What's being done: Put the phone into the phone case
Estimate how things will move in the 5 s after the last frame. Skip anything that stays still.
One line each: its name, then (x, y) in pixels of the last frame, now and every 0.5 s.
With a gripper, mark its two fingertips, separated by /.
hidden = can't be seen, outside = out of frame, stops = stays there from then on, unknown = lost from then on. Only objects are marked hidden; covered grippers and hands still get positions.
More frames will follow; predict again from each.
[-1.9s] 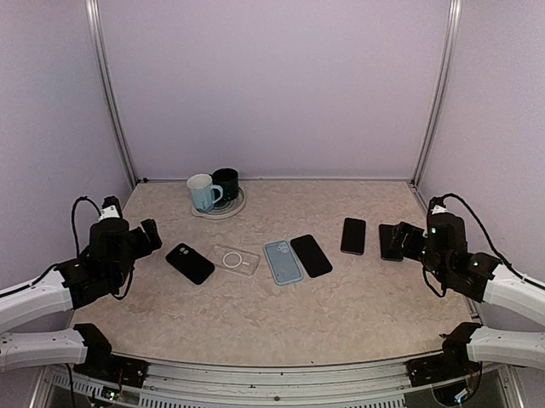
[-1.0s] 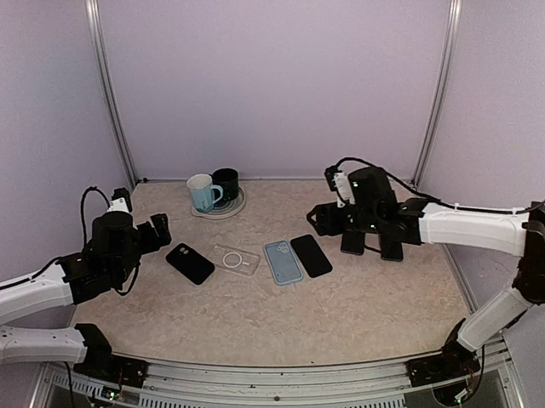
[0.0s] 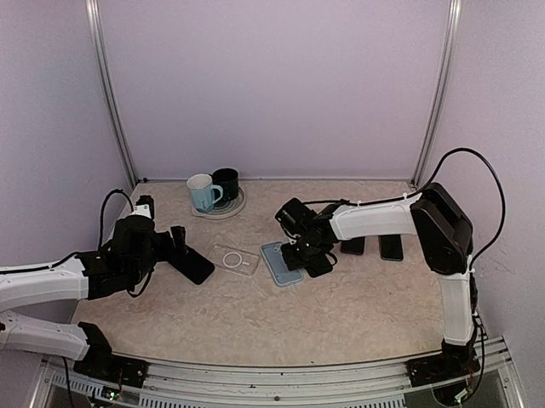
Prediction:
light blue phone case: (281, 263) (306, 269) (340, 307) stops
black smartphone: (311, 256) (311, 256) (311, 256) (311, 256) (311, 256) (311, 256) (311, 256) (311, 256) (311, 247) (325, 261) (339, 295)
robot's left gripper: (150, 234)/(184, 230) (151, 235)/(185, 232) (157, 235)/(190, 232) (160, 231)/(194, 228) (163, 231)/(197, 229) (167, 235)/(201, 235) (166, 236)/(201, 237) (168, 238)/(203, 240) (192, 236)/(228, 246) (210, 240)/(245, 254) (215, 239)/(249, 254)
robot's right gripper: (294, 263)/(294, 263) (319, 268)/(320, 267) (355, 309)/(356, 309) (325, 276)/(359, 269) (301, 251)/(330, 243) (299, 258)/(328, 249) (298, 259)/(326, 250) (299, 260)/(321, 252) (296, 250)/(318, 244) (313, 253)/(339, 249) (324, 299)/(351, 297)

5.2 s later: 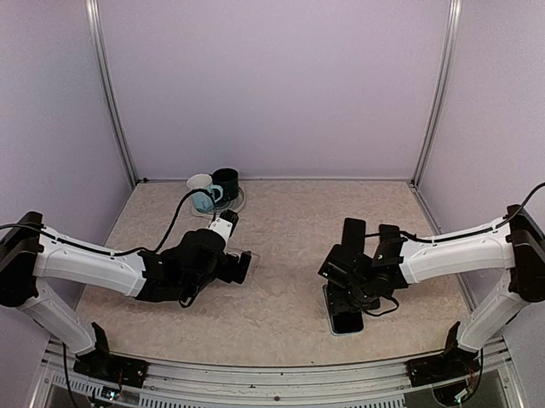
light blue phone case: (341, 308) (341, 308) (341, 308) (341, 309) (341, 309) (336, 309) (320, 302) (307, 289) (297, 274) (296, 268) (292, 276)
black smartphone: (344, 307) (342, 305) (341, 307) (341, 308) (341, 309) (336, 308) (320, 302) (307, 288) (297, 273) (296, 268) (292, 276)
robot's left gripper: (215, 239)/(249, 254) (214, 239)/(249, 254) (213, 240)/(248, 255) (212, 239)/(247, 254) (211, 240)/(246, 255) (212, 240)/(247, 256) (237, 235)/(271, 248) (264, 251)/(289, 254) (273, 249)/(293, 244) (284, 250)/(290, 247) (286, 254)/(289, 253)
robot's right gripper: (330, 304)/(358, 302) (327, 303)/(353, 299) (326, 305)/(352, 301) (325, 308)/(356, 304) (323, 318)/(358, 312) (323, 317)/(350, 311) (309, 311)/(333, 301) (301, 302)/(323, 291) (291, 285)/(313, 272) (288, 280)/(310, 265) (286, 284)/(313, 265)

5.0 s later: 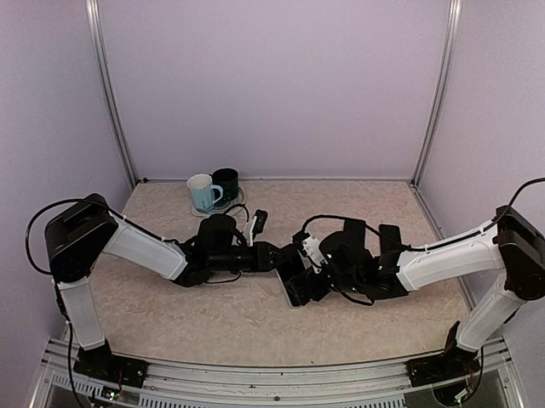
light blue phone case: (292, 277) (281, 277) (283, 285) (284, 278) (298, 230) (299, 235) (301, 238) (305, 248) (297, 250) (291, 249) (289, 248)
black smartphone: (292, 277) (281, 278) (283, 286) (284, 279) (298, 232) (299, 237) (301, 240) (305, 250) (297, 252) (291, 251) (289, 250)
robot's left gripper: (285, 257)/(288, 256) (279, 261)/(283, 265) (283, 268)/(286, 275) (284, 256)/(288, 274) (284, 253)/(285, 258) (279, 238)/(288, 272) (292, 212)/(293, 217) (277, 221)/(283, 249) (278, 223)/(280, 265) (280, 233)/(281, 262) (293, 237)/(294, 241)
robot's right gripper: (286, 284)/(314, 265) (297, 286)/(313, 266) (290, 298)/(292, 273) (290, 285)/(290, 282) (300, 244)/(300, 240) (302, 249)/(302, 245) (303, 248)/(302, 244) (308, 259)/(307, 254) (303, 265)/(302, 260) (295, 257)/(294, 252) (292, 259)/(291, 254)

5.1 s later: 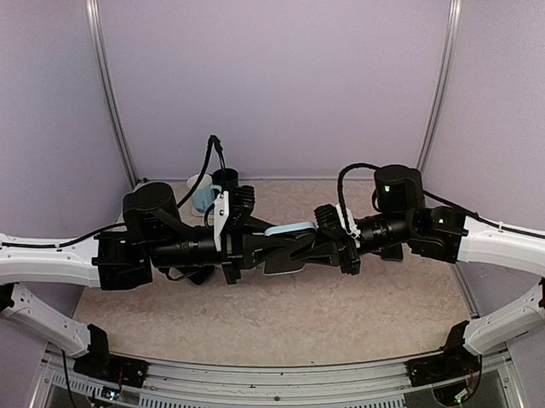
light blue phone case: (289, 248) (291, 242) (296, 234) (296, 235) (295, 240) (295, 242) (292, 235) (294, 218) (306, 213) (305, 239) (307, 243)
black smartphone: (289, 250) (291, 244) (296, 236) (296, 236) (295, 242) (295, 244) (292, 237) (294, 219) (305, 212) (305, 238) (307, 242)
robot's left gripper: (293, 236)/(294, 241) (271, 228)/(282, 277) (287, 252)/(292, 270) (295, 254)/(296, 259) (290, 265)/(292, 270) (289, 261)/(290, 266) (293, 261)/(295, 266) (286, 234)/(299, 271) (226, 225)/(258, 237) (210, 231)/(243, 239) (200, 232)/(233, 236)
robot's right gripper: (292, 258)/(291, 253) (295, 250)/(294, 245) (298, 245)/(297, 239) (298, 246)/(297, 240) (305, 259)/(295, 211) (302, 240)/(300, 233) (294, 264)/(289, 241) (292, 232)/(292, 229) (309, 241)/(311, 241) (310, 246)/(317, 250) (308, 225)/(321, 224)

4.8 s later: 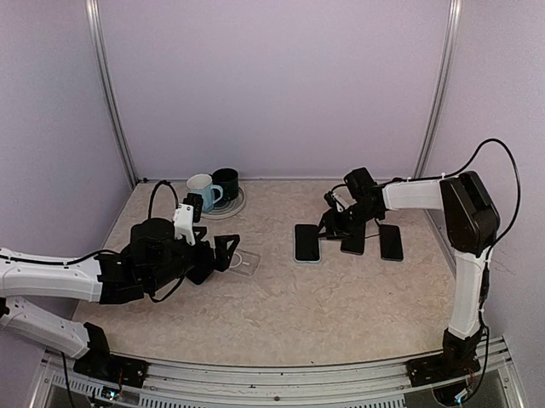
clear phone case with white ring: (233, 260) (233, 260) (231, 265) (229, 269) (229, 269) (236, 270) (290, 276) (336, 312) stops
robot's left gripper: (205, 230)/(238, 237) (184, 230)/(215, 227) (176, 230)/(207, 225) (173, 231)/(204, 226) (167, 231)/(199, 226) (168, 236)/(199, 231) (166, 228)/(198, 223) (169, 230)/(200, 226) (171, 232)/(203, 228) stops
robot's right gripper: (315, 235)/(327, 237) (251, 228)/(266, 221) (243, 256)/(253, 248) (238, 248)/(249, 240) (233, 261)/(243, 254) (242, 264)/(243, 263) (307, 272)/(308, 272) (351, 311)/(352, 311) (349, 255)/(379, 261) (342, 218)/(371, 220) (342, 232)/(366, 231)

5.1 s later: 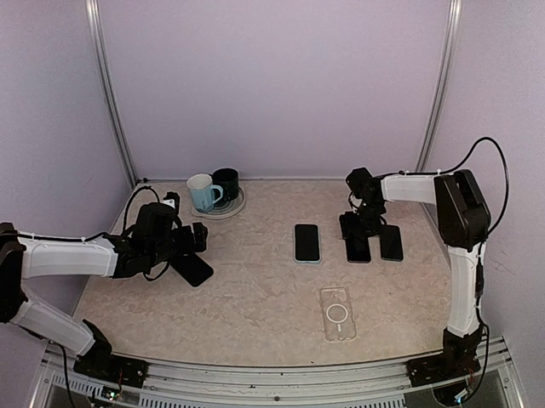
black smartphone: (357, 243) (360, 249) (360, 250) (360, 250) (360, 249) (348, 258) (332, 298) (338, 309) (339, 314) (336, 318) (336, 318)
robot's left gripper: (175, 233)/(206, 230) (175, 233)/(206, 230) (175, 233)/(206, 230) (175, 233)/(206, 230) (175, 233)/(206, 230) (207, 237)/(238, 249) (259, 282)/(279, 311) stops
robot's right gripper: (344, 238)/(367, 236) (345, 250)/(374, 245) (345, 251)/(372, 247) (347, 253)/(373, 249) (349, 251)/(369, 249) (336, 244)/(359, 240) (316, 299)/(343, 294) (325, 306)/(352, 303) (326, 312)/(353, 308) (324, 318)/(353, 315) (320, 325)/(357, 319)

